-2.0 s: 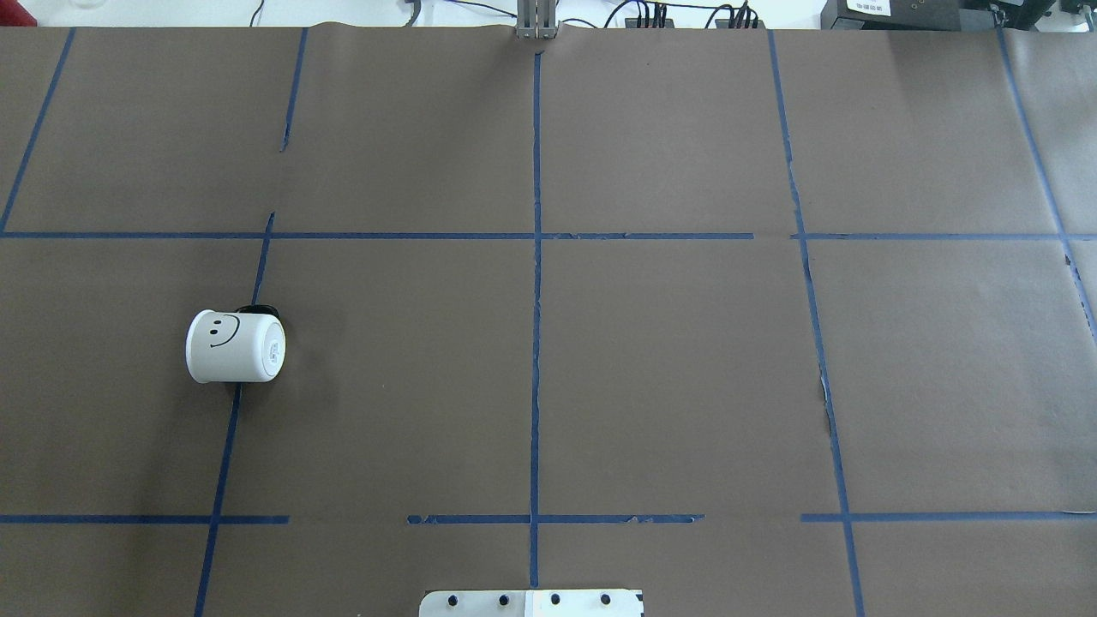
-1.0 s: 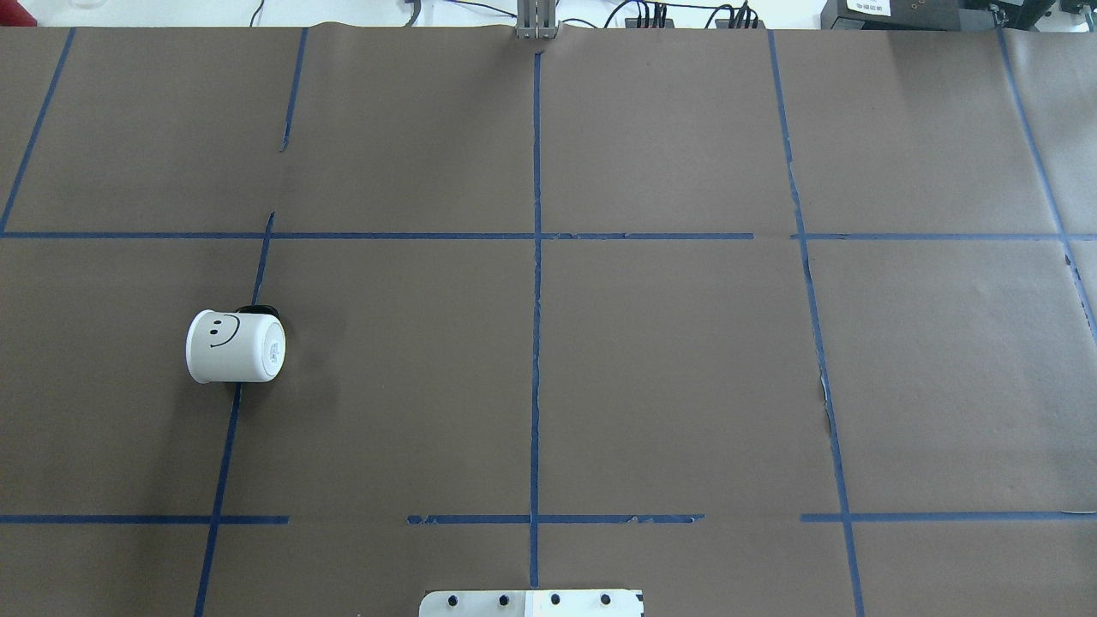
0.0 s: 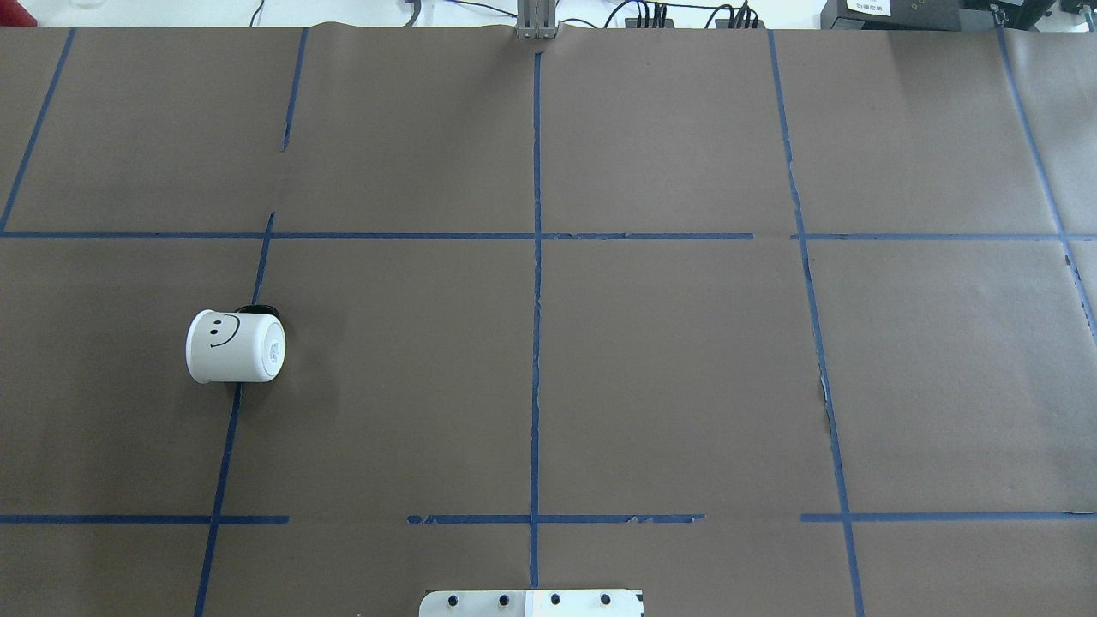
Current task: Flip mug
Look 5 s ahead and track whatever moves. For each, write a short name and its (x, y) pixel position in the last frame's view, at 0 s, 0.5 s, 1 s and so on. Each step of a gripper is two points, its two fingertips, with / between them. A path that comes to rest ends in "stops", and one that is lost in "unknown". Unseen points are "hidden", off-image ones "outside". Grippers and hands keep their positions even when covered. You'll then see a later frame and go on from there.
black robot gripper: outside outside outside outside outside (19, 264)/(2, 290) (77, 265)/(72, 293) (122, 281)/(123, 315) (162, 295)/(161, 330) (193, 302)/(191, 336) (211, 307)/(207, 337)

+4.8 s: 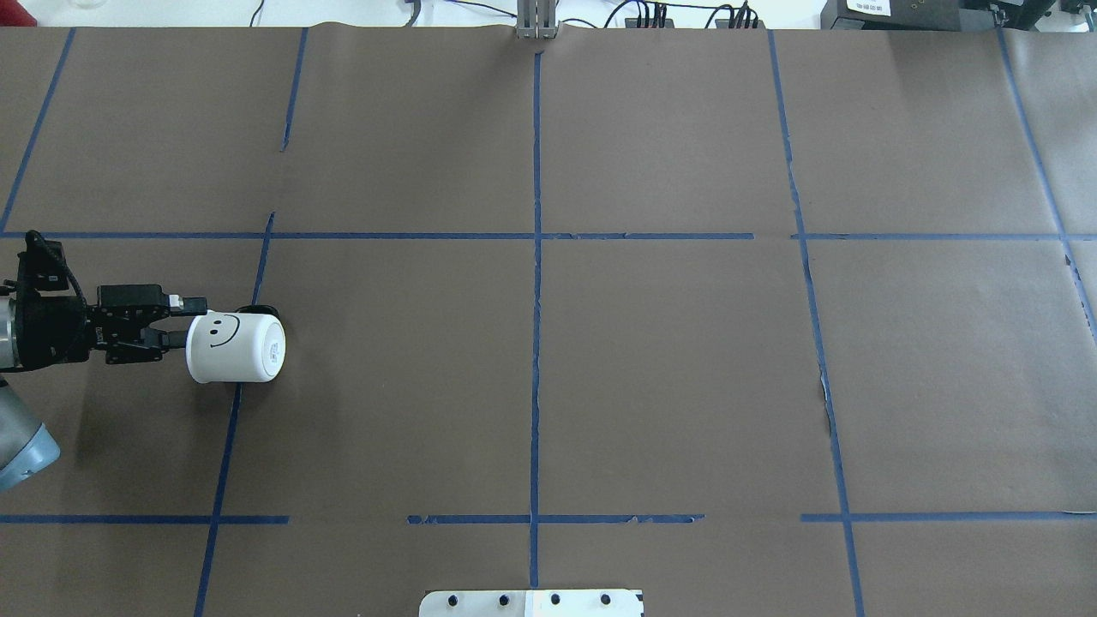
white smiley mug: (235, 344) (234, 342) (234, 340) (233, 338) (232, 329) (273, 302) (381, 264) hidden hidden hidden hidden
black robot gripper: (206, 305)/(202, 339) (217, 309)/(213, 334) (228, 313)/(223, 329) (239, 317)/(234, 324) (236, 307)/(233, 313) (282, 274)/(277, 283) (410, 235)/(404, 245) (465, 253)/(459, 261) (520, 270)/(515, 277) (558, 287)/(553, 292) (556, 301)/(551, 306)

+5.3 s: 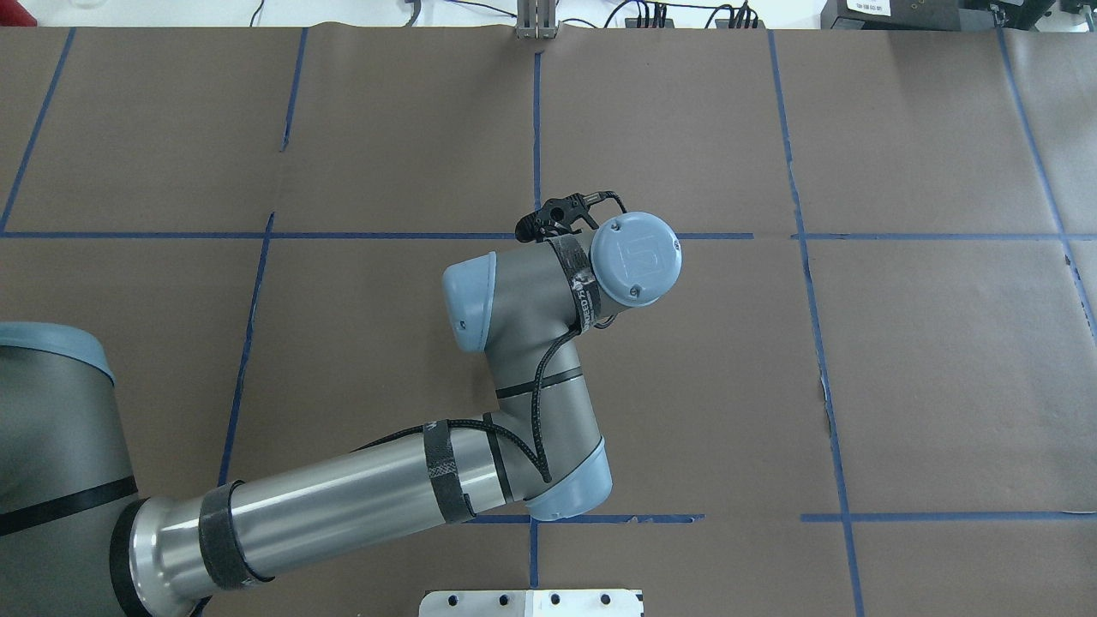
black robot gripper: (554, 310)/(548, 315) (558, 306)/(536, 323) (559, 274)/(533, 293) (473, 224)/(447, 240) (291, 147)/(266, 155) outside outside outside outside outside outside

